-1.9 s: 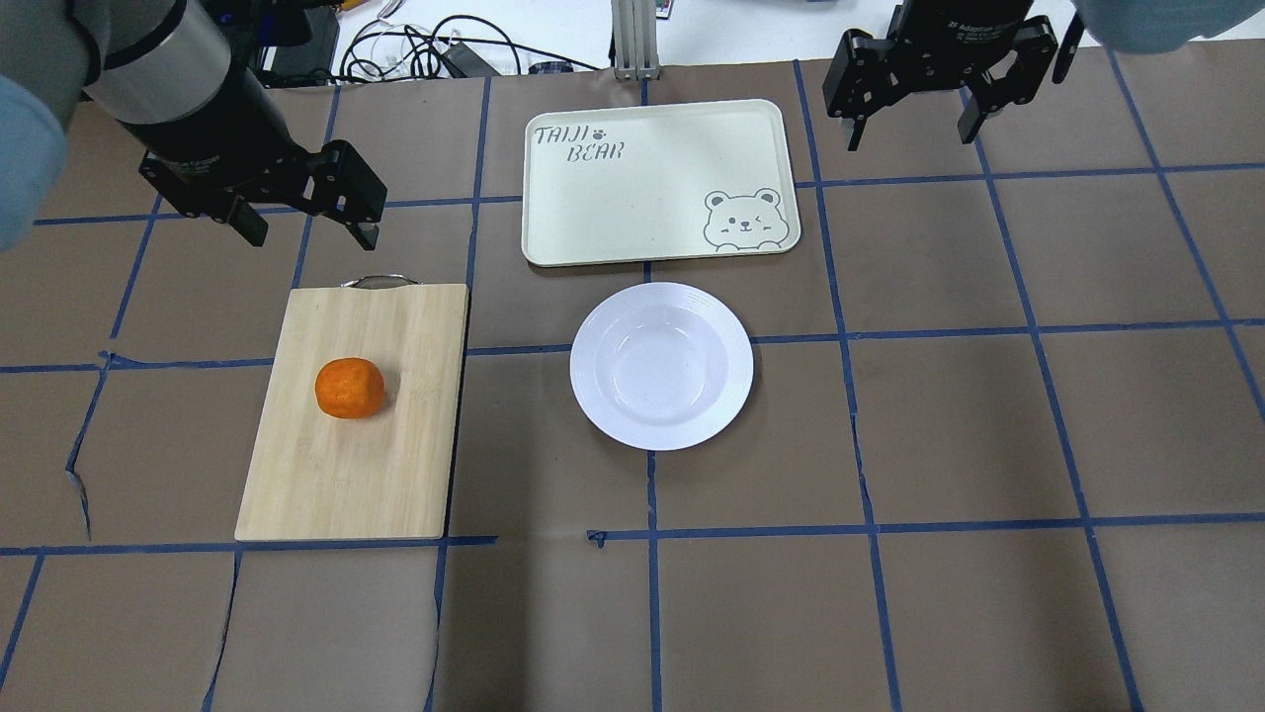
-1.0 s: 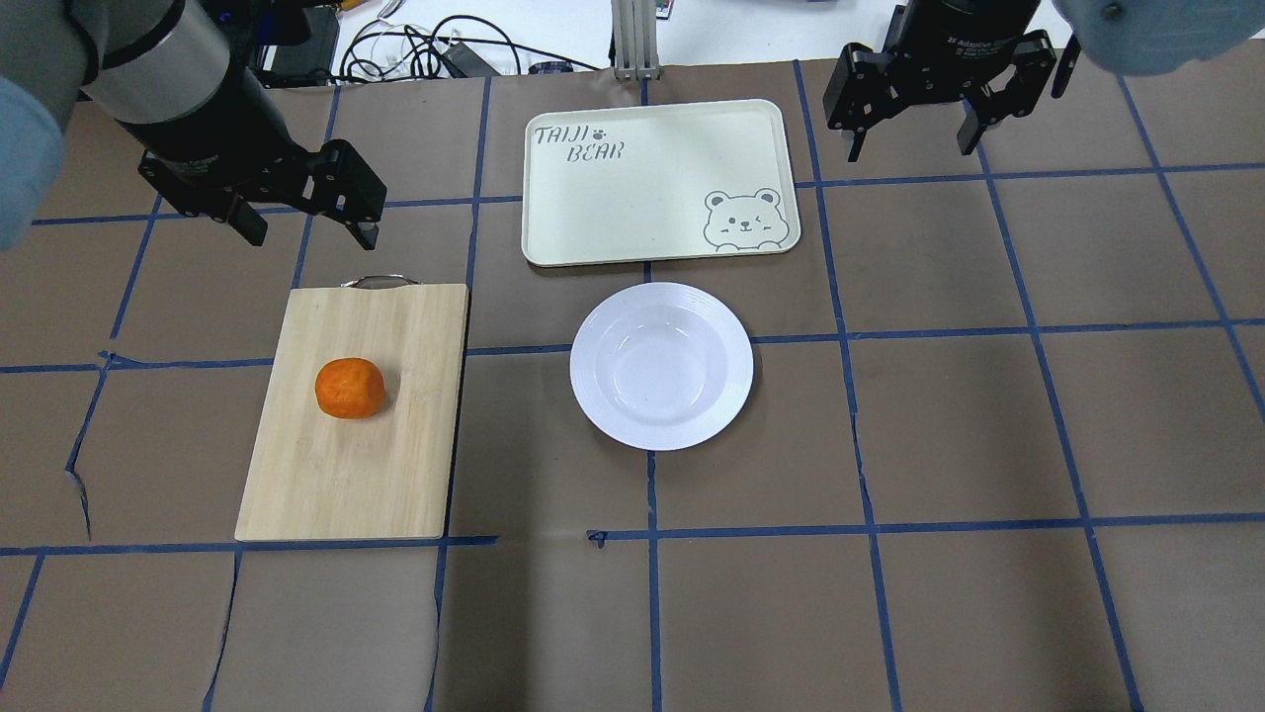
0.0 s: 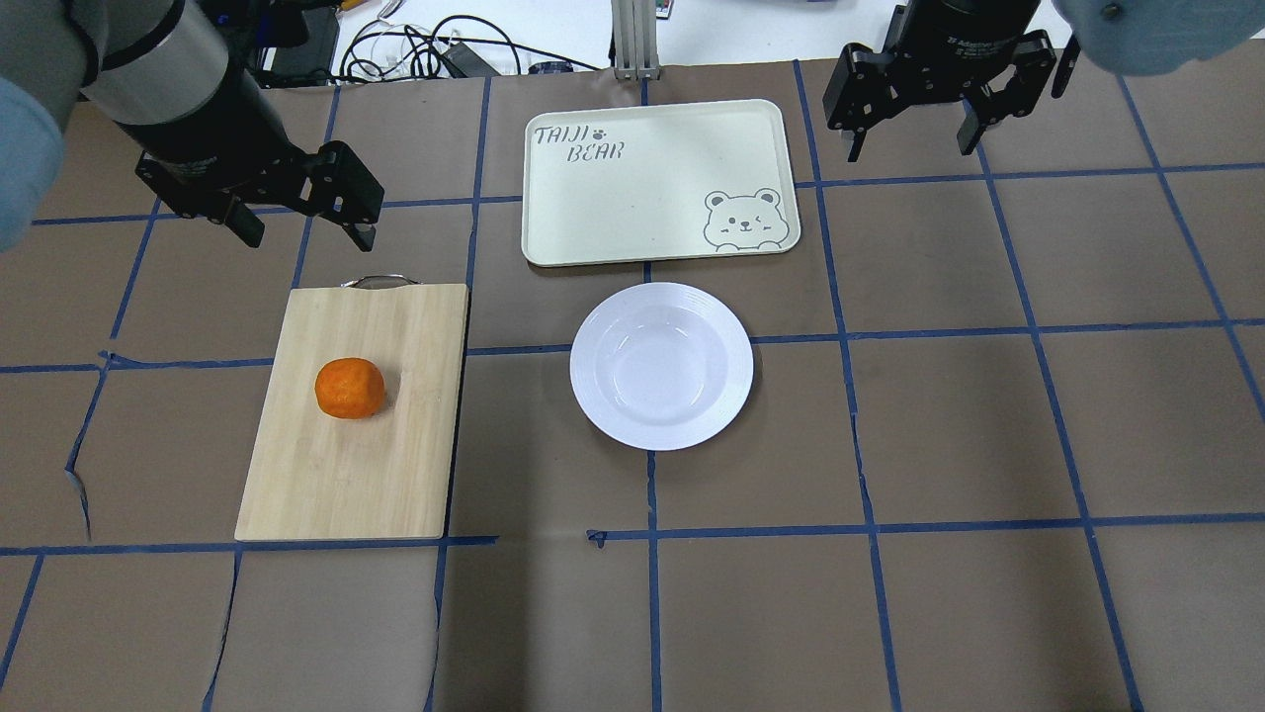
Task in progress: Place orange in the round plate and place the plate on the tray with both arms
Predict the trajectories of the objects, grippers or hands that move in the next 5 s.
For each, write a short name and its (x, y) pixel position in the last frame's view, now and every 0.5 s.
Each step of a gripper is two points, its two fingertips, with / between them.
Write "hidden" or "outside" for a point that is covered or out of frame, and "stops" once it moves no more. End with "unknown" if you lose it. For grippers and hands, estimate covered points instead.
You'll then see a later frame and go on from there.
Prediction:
orange: (350, 388) (350, 388) (350, 388) (350, 388) (350, 388) (350, 388) (346, 389) (351, 369) (393, 315) (572, 326) (620, 338)
robot's left gripper: (263, 239)/(365, 241) (264, 240)/(366, 241) (228, 269)/(325, 262) (217, 350)/(301, 328) (274, 387)/(348, 360) (298, 396)/(367, 371) (310, 401)/(376, 378) (328, 383)/(379, 364) (399, 319)/(452, 297) (549, 340)/(598, 309) (614, 354)/(663, 322)

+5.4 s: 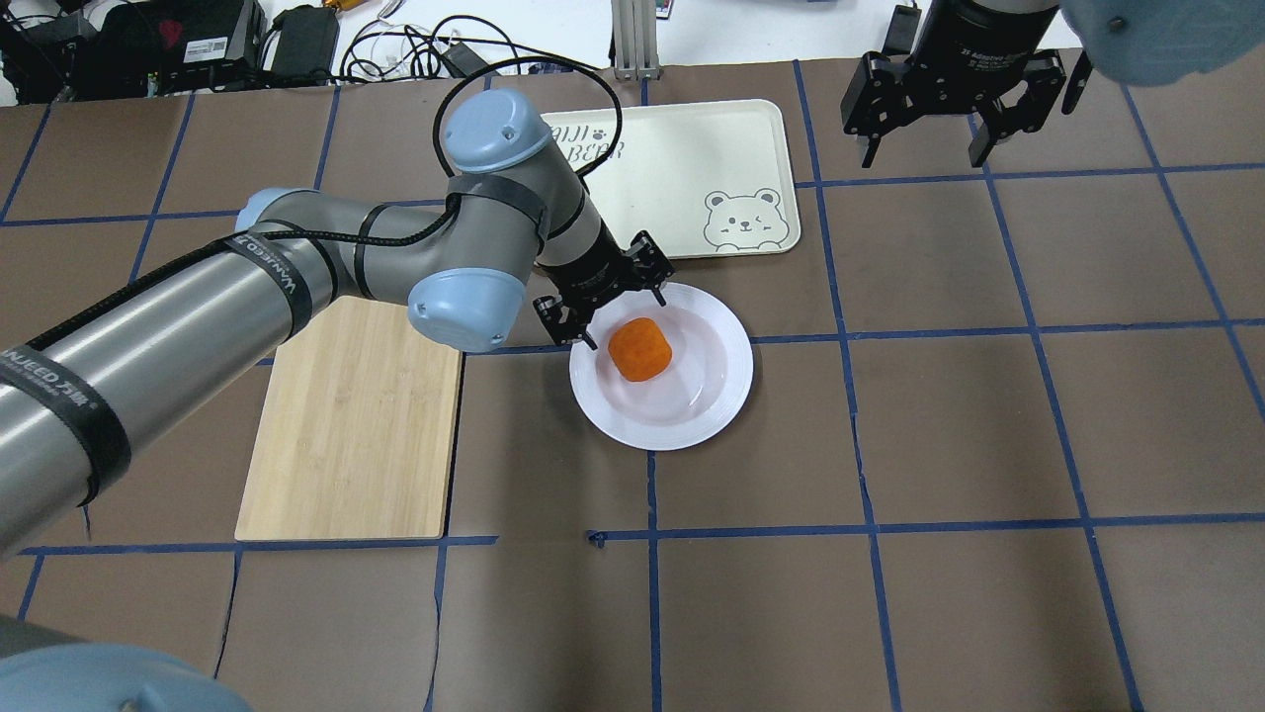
orange: (640, 348) (655, 359) (655, 356) (654, 352) (651, 348) (644, 348) (641, 346) (648, 294) (659, 205) (666, 140) (663, 134)
white round plate: (660, 366) (660, 366) (660, 366) (660, 366) (659, 366) (654, 366) (651, 364) (658, 321) (669, 229) (675, 154) (672, 146)
robot's left gripper: (596, 343)/(658, 303) (440, 283)/(516, 260) (261, 238)/(350, 216) (195, 232)/(293, 218) (191, 247)/(294, 234) (211, 278)/(312, 266) (221, 289)/(322, 282) (221, 293)/(322, 285) stops
robot's right gripper: (868, 159)/(968, 159) (818, 175)/(903, 186) (748, 258)/(816, 277) (714, 324)/(773, 342) (699, 348)/(755, 367) (685, 357)/(735, 374) (698, 366)/(719, 374) (713, 343)/(718, 345) (723, 249)/(727, 252) (726, 148)/(730, 151) (721, 162)/(726, 165)

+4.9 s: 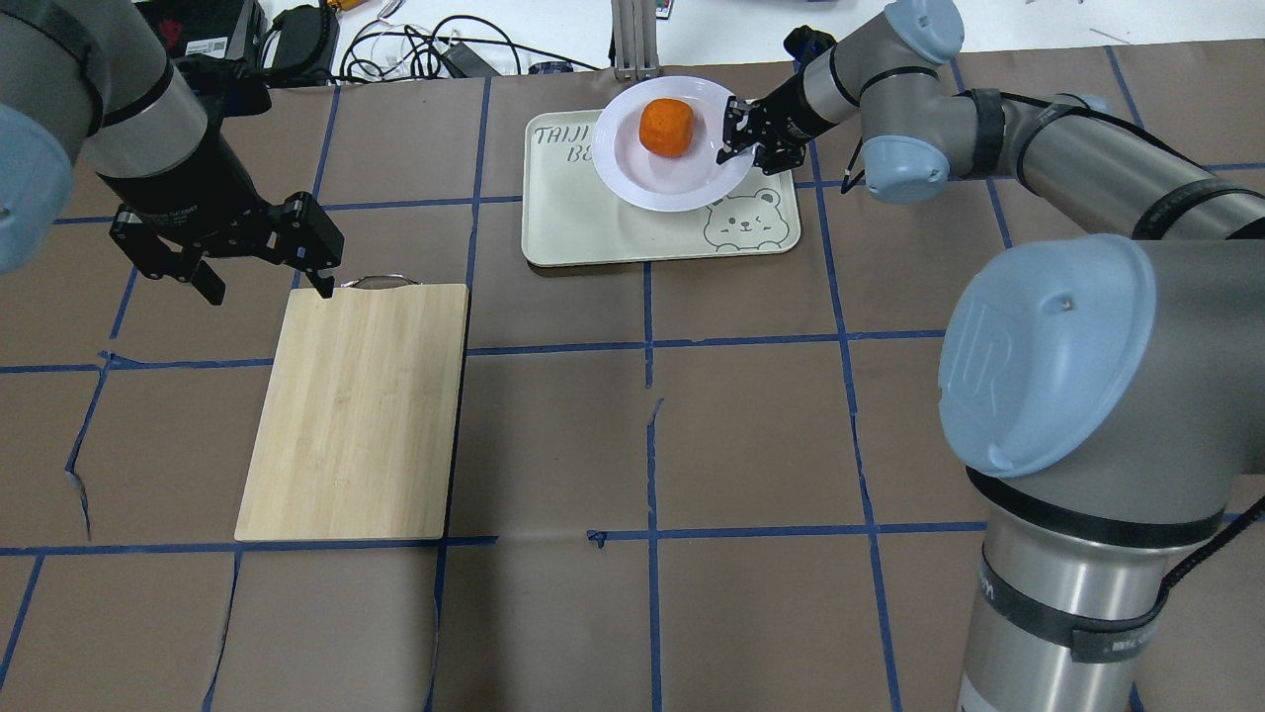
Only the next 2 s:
orange: (666, 127) (657, 150) stops
robot's right gripper: (721, 157)/(726, 159) (720, 155)/(745, 170) (766, 94)/(834, 112) (810, 102)/(905, 100) (829, 149)/(927, 137)

